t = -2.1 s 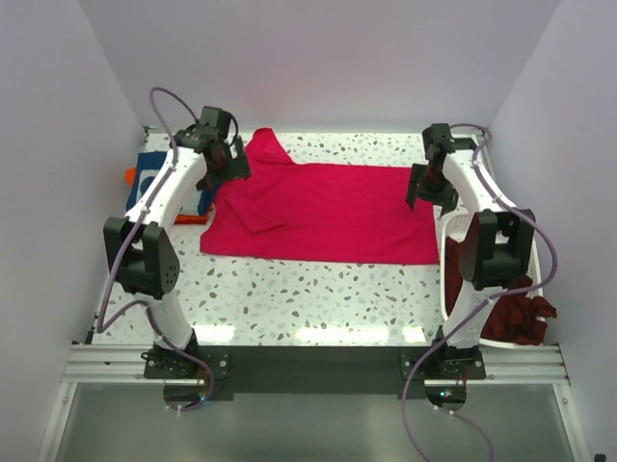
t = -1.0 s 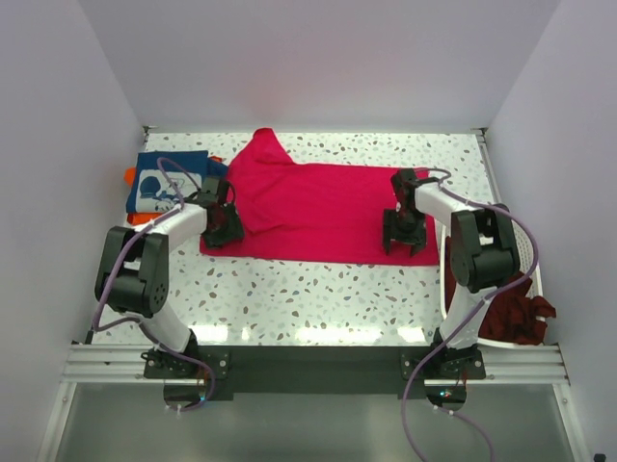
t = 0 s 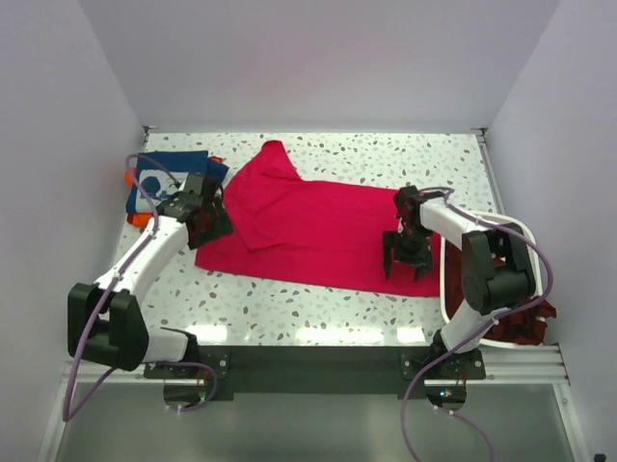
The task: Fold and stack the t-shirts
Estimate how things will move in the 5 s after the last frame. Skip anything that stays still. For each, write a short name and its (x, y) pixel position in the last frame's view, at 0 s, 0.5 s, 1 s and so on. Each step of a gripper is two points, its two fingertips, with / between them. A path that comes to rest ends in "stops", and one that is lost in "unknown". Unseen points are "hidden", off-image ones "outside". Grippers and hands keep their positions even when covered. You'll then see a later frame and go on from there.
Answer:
robot's left gripper: (206, 243)/(228, 234) (231, 240)/(252, 235) (245, 243)/(259, 242) (252, 248)/(259, 247) (264, 234)/(264, 234) (279, 221)/(279, 221) (287, 207)/(290, 207) (284, 202)/(294, 203) (271, 208)/(282, 208) (273, 211)/(283, 212) (275, 212)/(287, 212)
robot's right gripper: (387, 277)/(413, 280) (379, 247)/(405, 251) (377, 243)/(401, 250) (379, 243)/(402, 249) (379, 243)/(403, 249) (379, 245)/(402, 251) (376, 244)/(400, 249) stops

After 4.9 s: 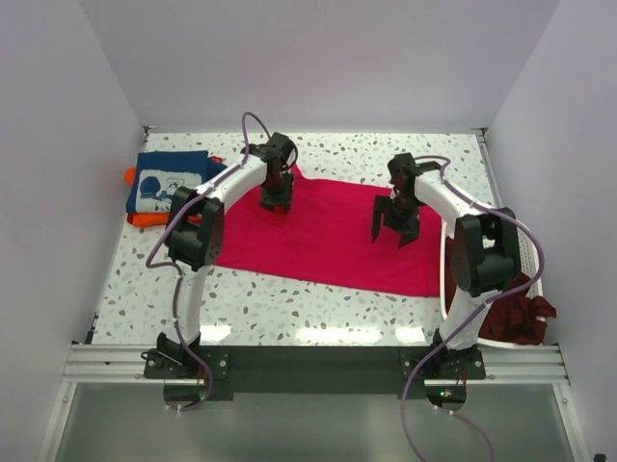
bright red t-shirt: (317, 229) (317, 229) (317, 229) (317, 229) (317, 229) (317, 229) (317, 229) (317, 229) (316, 232) (312, 241) (309, 254)
robot's left gripper: (275, 212)/(287, 212) (276, 214)/(289, 215) (279, 215)/(294, 216) (285, 214)/(290, 214) (288, 214)/(288, 214) (293, 210)/(293, 210) (286, 196)/(310, 197) (248, 218)/(276, 215) (240, 228)/(268, 224) (231, 235)/(260, 231) (227, 247)/(256, 242)
robot's right gripper: (374, 241)/(398, 246) (374, 242)/(398, 246) (374, 242)/(398, 247) (374, 242)/(398, 247) (375, 243)/(398, 248) (375, 243)/(399, 248) (375, 243)/(399, 248) (378, 240)/(403, 245) (381, 256)/(406, 259) (373, 267)/(398, 270) (372, 286)/(399, 289)

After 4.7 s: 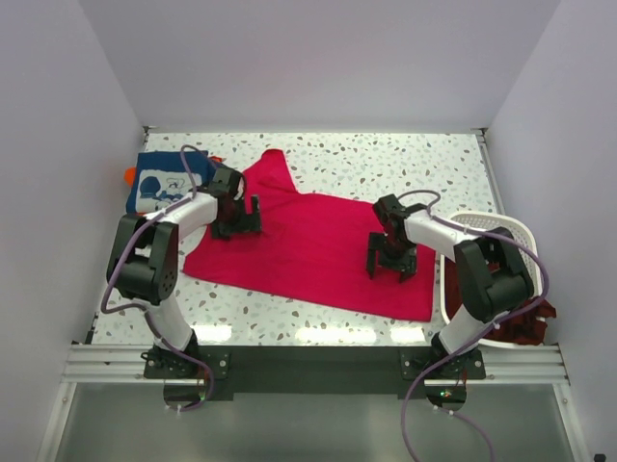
bright red t-shirt: (310, 245) (308, 262) stops
robot's left gripper: (229, 239)/(258, 234) (223, 256)/(253, 251) (237, 201)/(267, 195) (263, 174)/(288, 172) (260, 191)/(284, 189) (267, 190)/(277, 190) (269, 193)/(269, 193) (267, 185)/(267, 185) (269, 196)/(269, 196) (272, 209)/(272, 209) (253, 214)/(276, 210)
robot's right gripper: (372, 278)/(398, 281) (372, 293)/(399, 296) (370, 239)/(399, 244) (398, 223)/(424, 230) (401, 234)/(427, 241) (406, 237)/(433, 244) (412, 231)/(438, 239) (414, 220)/(438, 230) (416, 219)/(436, 228) (422, 223)/(428, 226) (424, 225)/(429, 227)

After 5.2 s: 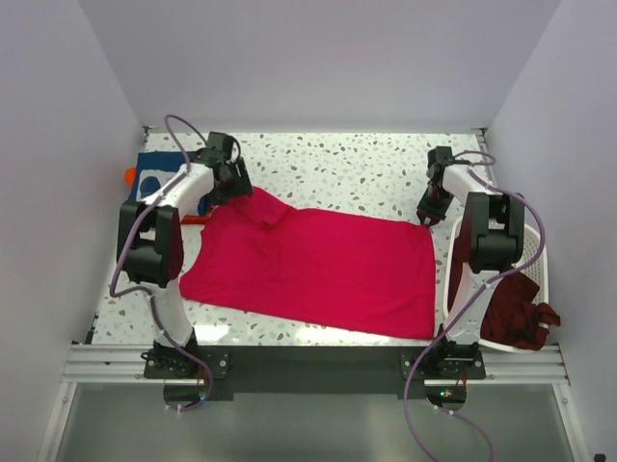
bright red t-shirt: (308, 266) (308, 266) (308, 266) (308, 266) (308, 268) (306, 273) (304, 278) (304, 281) stops
robot's left gripper: (230, 202)/(250, 196) (235, 195)/(252, 192) (241, 197)/(251, 195) (247, 202)/(247, 202) (243, 201)/(243, 201) (225, 203)/(225, 203) (222, 215)/(222, 215) (215, 223)/(215, 223) (210, 237)/(210, 237) (186, 256)/(214, 245) (216, 235)/(240, 225)
robot's right gripper: (424, 225)/(429, 226) (424, 225)/(429, 227) (425, 226)/(429, 228) (428, 229)/(428, 229) (431, 242)/(431, 242) (433, 249)/(433, 249) (431, 263)/(431, 263) (435, 276)/(435, 276) (438, 285)/(438, 285) (419, 291)/(440, 291) (401, 267)/(424, 268)

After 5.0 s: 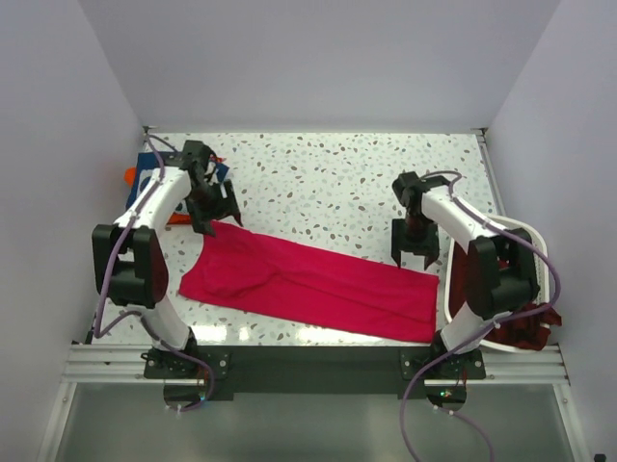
bright red t-shirt: (306, 284) (306, 284) (318, 263) (320, 251) (321, 243) (321, 234) stops
robot's left gripper: (216, 235)/(241, 225) (239, 247)/(261, 237) (254, 215)/(275, 206) (268, 175)/(289, 169) (241, 194)/(264, 190) (228, 213)/(245, 209) (222, 212)/(237, 208) (230, 201)/(230, 201) (229, 199)/(229, 199) (234, 200)/(234, 200) (236, 197)/(236, 197)
robot's right gripper: (401, 267)/(424, 268) (372, 274)/(393, 274) (376, 265)/(397, 267) (374, 233)/(394, 236) (368, 234)/(389, 236) (345, 240)/(366, 238) (314, 228)/(335, 226) (276, 227)/(296, 226) (257, 233)/(275, 233) (248, 230)/(265, 230) (249, 225)/(265, 224)

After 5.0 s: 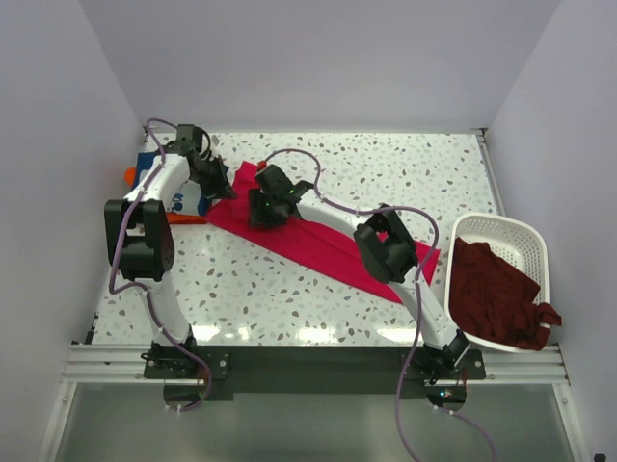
robot's left gripper: (236, 197)/(236, 197) (236, 197)/(236, 197) (232, 199)/(232, 199) (231, 200)/(231, 200) (231, 199)/(231, 199) (232, 198)/(232, 198) (230, 199)/(230, 199) (224, 204)/(224, 204) (216, 208)/(220, 207) (218, 213)/(232, 210) (228, 219)/(228, 219)
robot's right gripper: (250, 226)/(266, 225) (260, 224)/(266, 224) (267, 225)/(267, 225) (254, 226)/(264, 224) (246, 222)/(258, 220) (254, 225)/(263, 223) (261, 224)/(261, 224) (262, 224)/(262, 224) (268, 231)/(268, 231) stops

